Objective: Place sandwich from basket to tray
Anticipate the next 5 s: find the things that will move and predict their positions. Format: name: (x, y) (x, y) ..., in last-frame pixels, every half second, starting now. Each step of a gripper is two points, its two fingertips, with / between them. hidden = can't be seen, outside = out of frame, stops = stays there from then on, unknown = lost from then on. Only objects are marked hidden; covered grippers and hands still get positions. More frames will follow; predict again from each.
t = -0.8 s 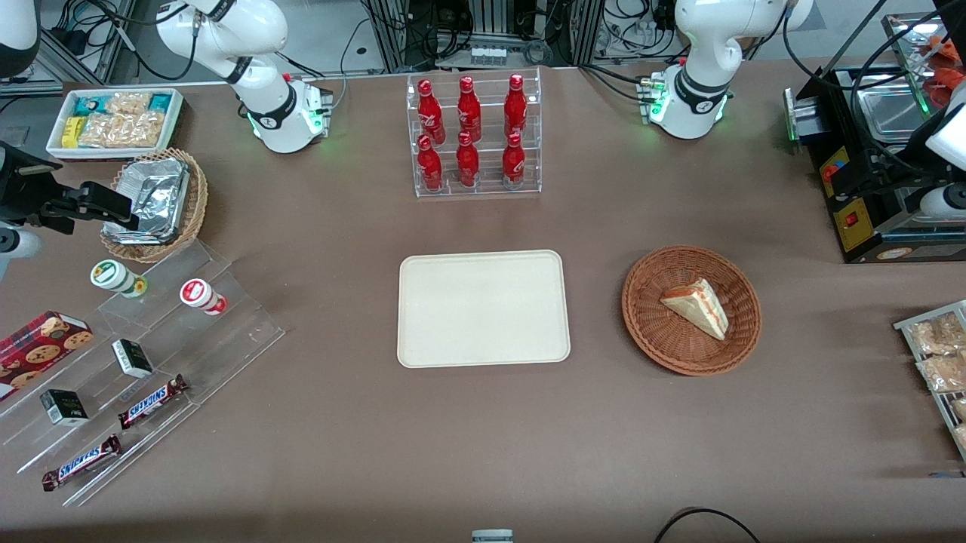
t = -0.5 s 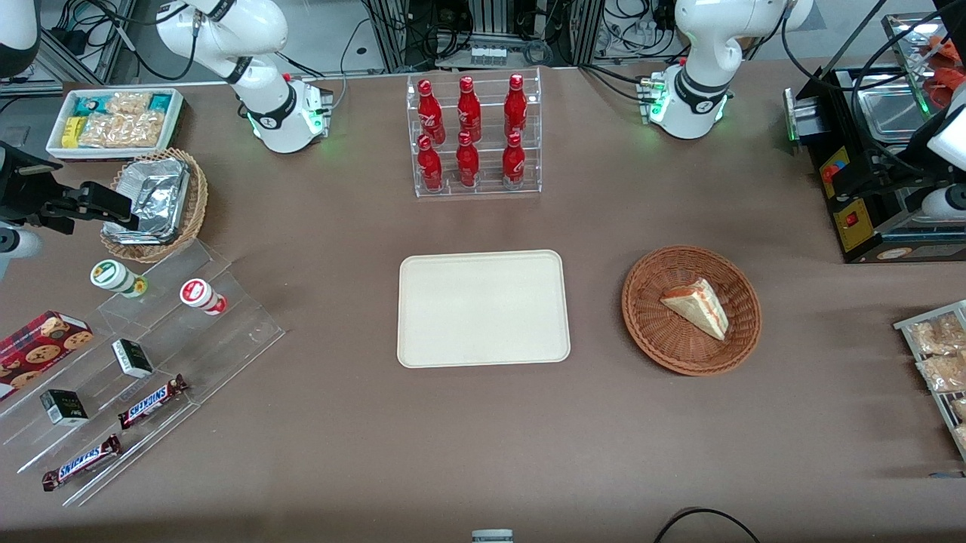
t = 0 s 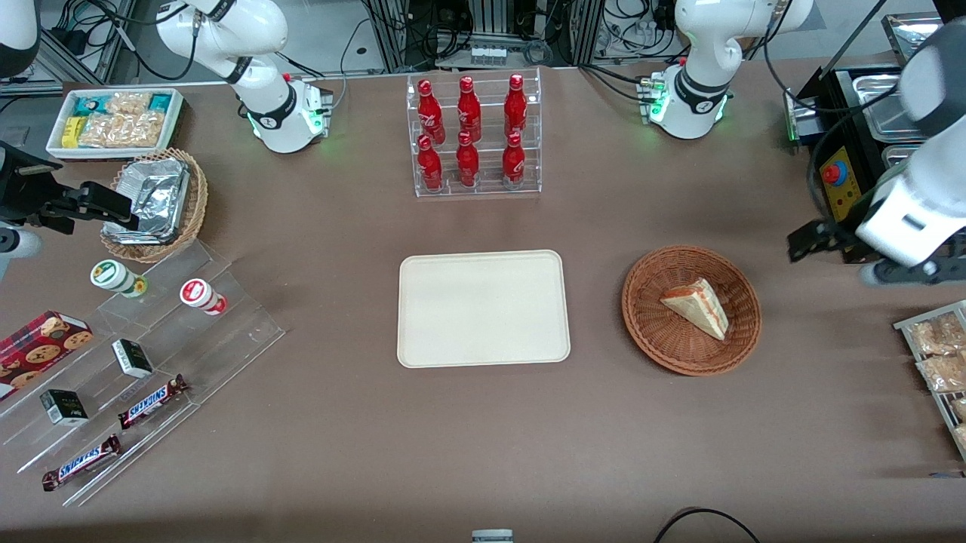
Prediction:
triangular sandwich: (697, 308) (697, 308) (697, 308) (697, 308) (689, 308) (649, 308) (609, 309) (553, 307) (494, 302) (481, 301) (481, 302)
gripper: (793, 257)/(852, 253) (729, 301)/(766, 278) (700, 303)/(730, 277) (690, 310)/(718, 284) (689, 309)/(709, 290) (699, 302)/(708, 293) (645, 291)/(653, 287) (540, 280)/(548, 279) (485, 284)/(491, 284) (478, 286)/(485, 286) (470, 289)/(491, 290)

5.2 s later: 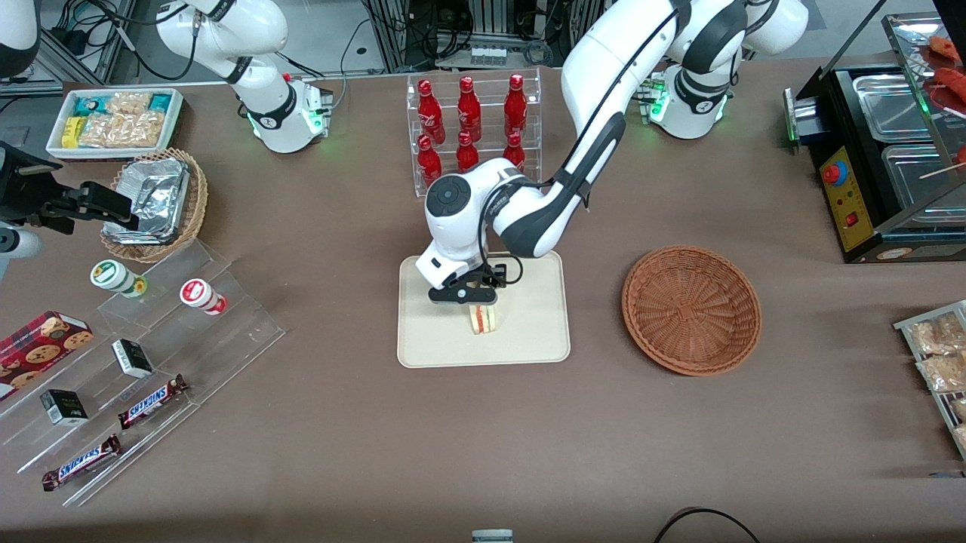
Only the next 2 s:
gripper: (460, 290)/(493, 291) (473, 287)/(520, 281) (571, 277)/(623, 257) (691, 230)/(752, 214) (784, 198)/(847, 192)

